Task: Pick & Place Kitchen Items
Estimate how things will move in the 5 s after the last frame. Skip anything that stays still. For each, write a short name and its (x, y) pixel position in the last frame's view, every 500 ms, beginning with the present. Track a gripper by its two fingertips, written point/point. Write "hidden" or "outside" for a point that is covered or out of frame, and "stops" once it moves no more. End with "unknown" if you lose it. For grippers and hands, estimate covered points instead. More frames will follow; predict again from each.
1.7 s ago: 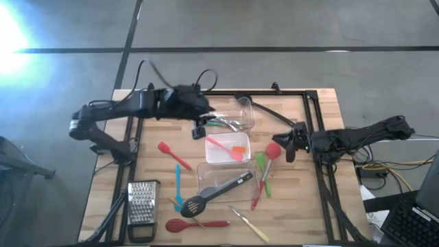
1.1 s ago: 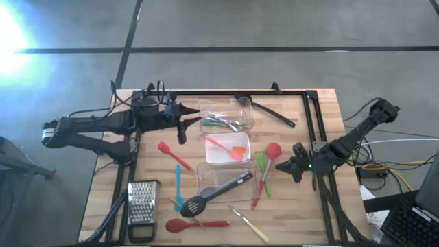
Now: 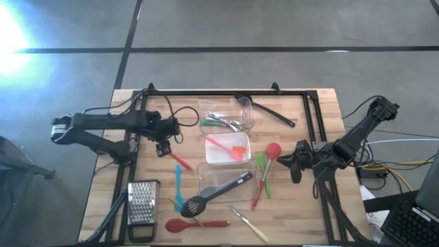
small red silicone spatula: (174, 155) (174, 155) (174, 155) (173, 154) (173, 153) (173, 152) (173, 152) (173, 151) (174, 151) (175, 148) (177, 146)
robot's left gripper: (163, 131)/(166, 141) (162, 135)/(164, 145) (164, 141)/(165, 150) (165, 143)/(168, 151) (164, 145)/(167, 153) (162, 137)/(163, 148) (162, 136)/(163, 147) (163, 136)/(164, 146) (166, 133)/(166, 144) (166, 136)/(165, 147) (165, 139)/(164, 146)

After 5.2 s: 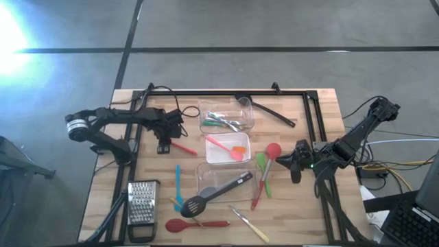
small red silicone spatula: (178, 145) (178, 145) (178, 145) (177, 142) (176, 138) (175, 134) (174, 129) (182, 109) (204, 108) (229, 119) (244, 125)
robot's left gripper: (166, 142)/(166, 145) (167, 143)/(167, 143) (166, 139)/(168, 148) (163, 134)/(166, 145) (162, 139)/(165, 146) (163, 142)/(164, 143) (165, 135)/(166, 136) (174, 117)/(175, 118) (208, 112)/(208, 113) (232, 127)/(232, 128) (248, 132)/(248, 133)
robot's right gripper: (276, 160)/(276, 159) (276, 161)/(276, 160) (276, 161)/(276, 160) (276, 161)/(276, 160) (276, 161)/(276, 160) (276, 162)/(276, 161) (276, 162)/(276, 161) (275, 159)/(276, 158) (275, 141)/(276, 140) (266, 132)/(268, 129) (258, 131)/(259, 125)

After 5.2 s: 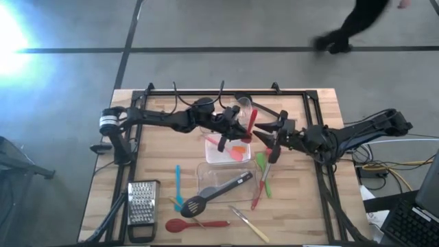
small red silicone spatula: (250, 127) (246, 128) (243, 129) (239, 130) (233, 137) (228, 145) (226, 149) stops
robot's left gripper: (251, 135)/(250, 136) (250, 136)/(250, 137) (244, 131)/(242, 138) (210, 101)/(214, 114) (197, 91)/(202, 104) (195, 90)/(200, 103) stops
robot's right gripper: (253, 131)/(255, 125) (245, 128)/(246, 125) (247, 125)/(248, 125) (236, 130)/(236, 129) (225, 137)/(225, 137) (222, 146)/(222, 146) (222, 151)/(222, 151) (220, 151)/(222, 146) (239, 148)/(241, 143) (265, 146)/(268, 142) (275, 122)/(278, 119)

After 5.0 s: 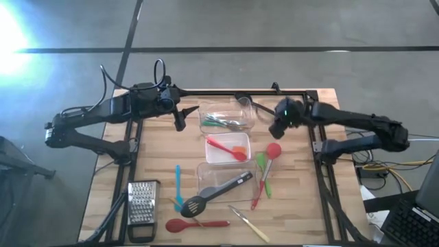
solid black serving spoon: (263, 108) (263, 108) (265, 108) (265, 107) (265, 107) (266, 98) (271, 81) (261, 87) (248, 99) (246, 93) (242, 96)
robot's left gripper: (193, 92)/(198, 105) (193, 92)/(198, 105) (193, 94)/(198, 107) (193, 94)/(197, 107) (193, 94)/(197, 107) (193, 94)/(197, 107) (193, 93)/(198, 106) (191, 90)/(196, 103) (195, 88)/(201, 100) (217, 87)/(223, 97) (229, 85)/(235, 96)
robot's right gripper: (275, 122)/(278, 119) (272, 116)/(275, 112) (268, 113)/(270, 109) (272, 116)/(274, 113) (272, 115)/(274, 113) (272, 109)/(273, 107) (276, 94)/(278, 92) (269, 94)/(270, 91) (250, 112)/(251, 109) (246, 97)/(248, 95) (242, 99)/(245, 96)

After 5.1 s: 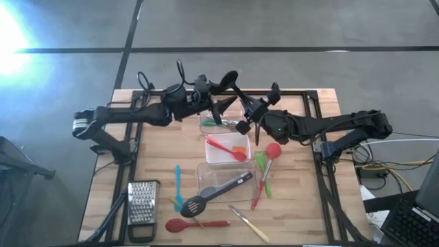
solid black serving spoon: (241, 96) (240, 97) (240, 99) (237, 109) (224, 135) (212, 139) (209, 140) (209, 140) (209, 140) (216, 143) (220, 148)
robot's left gripper: (231, 85)/(236, 96) (239, 80)/(244, 90) (242, 87)/(243, 88) (239, 94)/(240, 95) (223, 137)/(222, 138) (215, 144)/(214, 145) (213, 145)/(212, 146) (213, 145)/(212, 146) (213, 145)/(212, 146) (219, 140)/(213, 144) (210, 114)/(206, 124)
robot's right gripper: (242, 99)/(244, 96) (240, 100)/(243, 98) (241, 101)/(243, 98) (245, 112)/(251, 102) (244, 144)/(244, 133) (238, 151)/(236, 140) (228, 156)/(224, 146) (222, 157)/(218, 149) (221, 154)/(219, 151) (224, 153)/(222, 150) (234, 156)/(232, 152)

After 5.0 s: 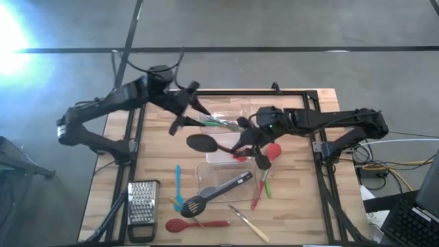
solid black serving spoon: (220, 148) (217, 167) (214, 180) (213, 186) (215, 188) (215, 188) (212, 187) (209, 191) (209, 189) stops
robot's left gripper: (210, 114)/(206, 124) (193, 108)/(190, 118) (189, 105)/(188, 115) (185, 106)/(184, 116) (184, 106)/(183, 115) (184, 106)/(183, 115) (184, 105)/(183, 115) (184, 105)/(183, 114) (183, 105)/(182, 115) (183, 108)/(182, 117) (184, 125)/(184, 134)
robot's right gripper: (234, 156)/(232, 152) (231, 172)/(230, 169) (227, 183)/(226, 180) (226, 185)/(225, 183) (231, 185)/(230, 183) (231, 186)/(230, 183) (232, 185)/(231, 182) (229, 187)/(228, 184) (229, 190)/(225, 180) (233, 185)/(230, 175) (249, 166)/(248, 155)

